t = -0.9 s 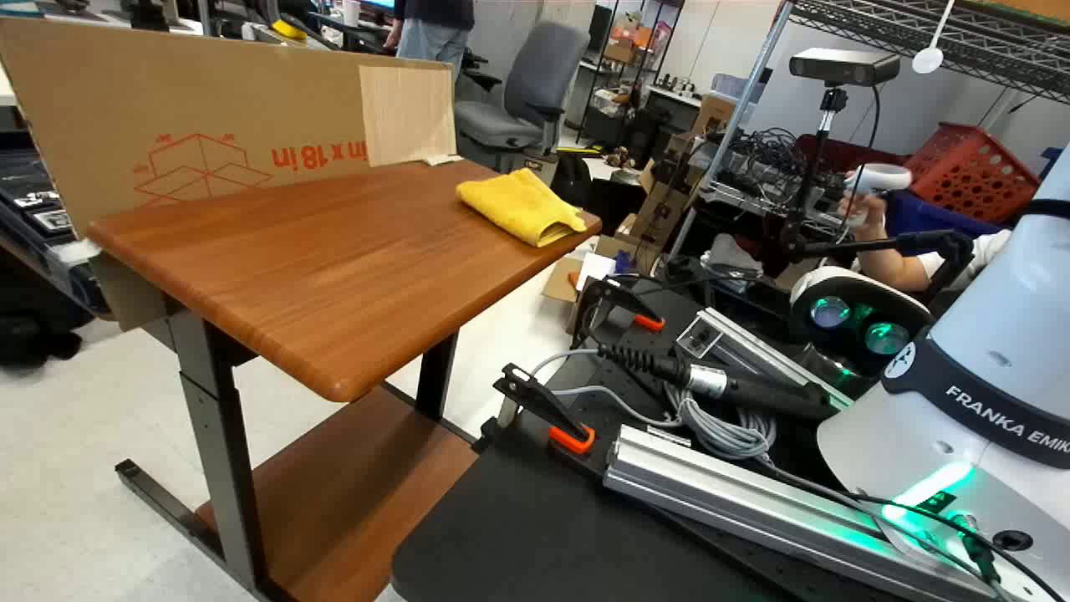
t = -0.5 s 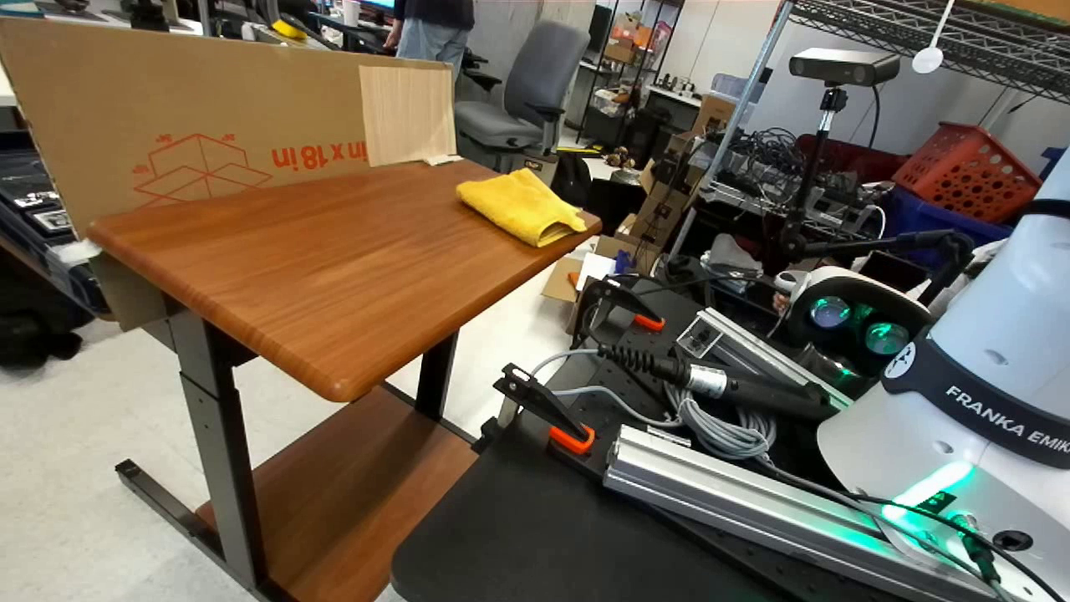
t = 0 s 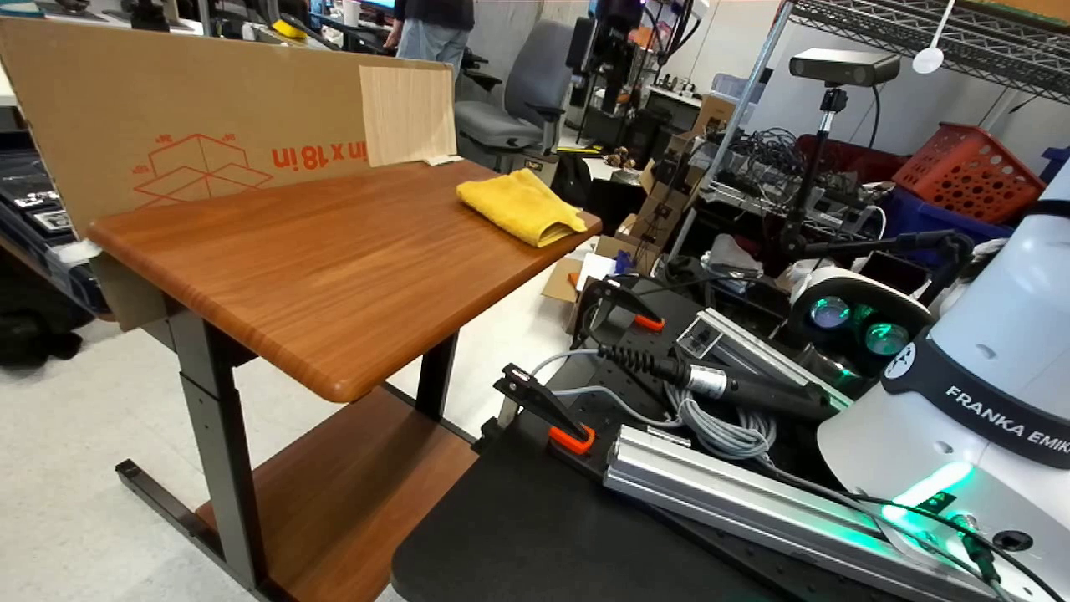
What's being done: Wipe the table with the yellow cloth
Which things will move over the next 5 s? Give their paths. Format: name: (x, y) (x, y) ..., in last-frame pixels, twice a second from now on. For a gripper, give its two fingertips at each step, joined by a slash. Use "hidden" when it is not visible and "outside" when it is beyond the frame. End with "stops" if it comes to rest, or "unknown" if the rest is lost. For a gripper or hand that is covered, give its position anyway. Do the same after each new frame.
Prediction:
yellow cloth: (522, 206) (522, 206) (522, 206) (522, 207) (526, 205) (541, 198) (530, 188) (452, 188) (390, 205) (383, 257) (460, 254)
gripper: (607, 113)/(579, 108) (601, 114)/(572, 110) (559, 165)/(523, 165) (550, 207)/(512, 211) (549, 220)/(510, 224) (566, 226)/(524, 222) (552, 212)/(510, 203) (472, 205)/(422, 195) (408, 227)/(347, 225) (402, 280)/(341, 298) (497, 271)/(455, 291)

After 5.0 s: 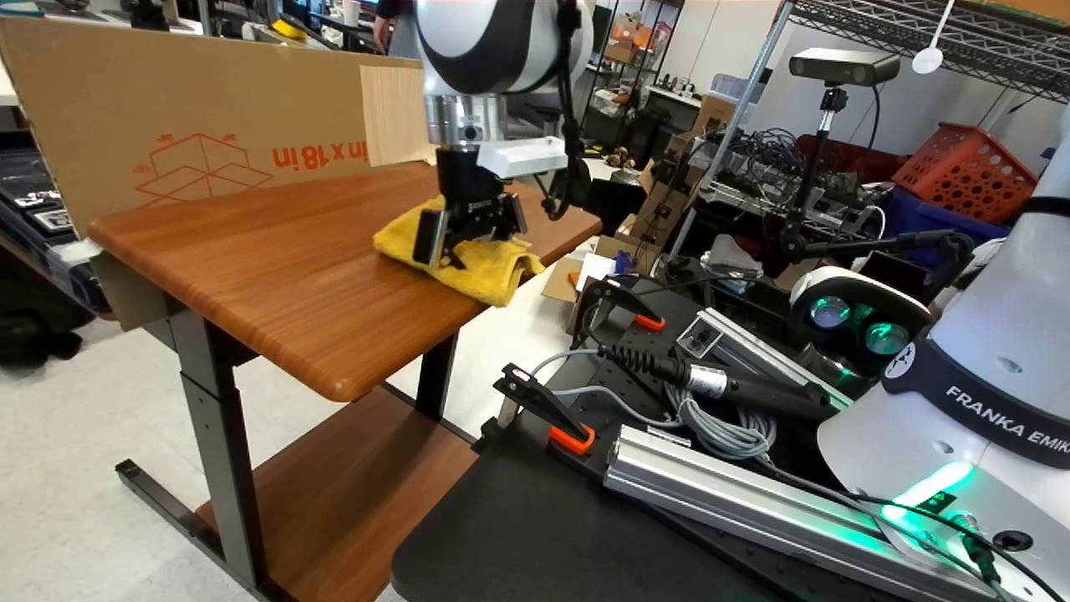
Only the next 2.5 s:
yellow cloth: (460, 254) (551, 225) (565, 217) (497, 211) (430, 204) (385, 199)
gripper: (497, 271)/(455, 291) (578, 244)/(536, 251) (588, 238)/(543, 237) (502, 221)/(451, 216) (424, 206)/(362, 198) (401, 94)/(329, 67)

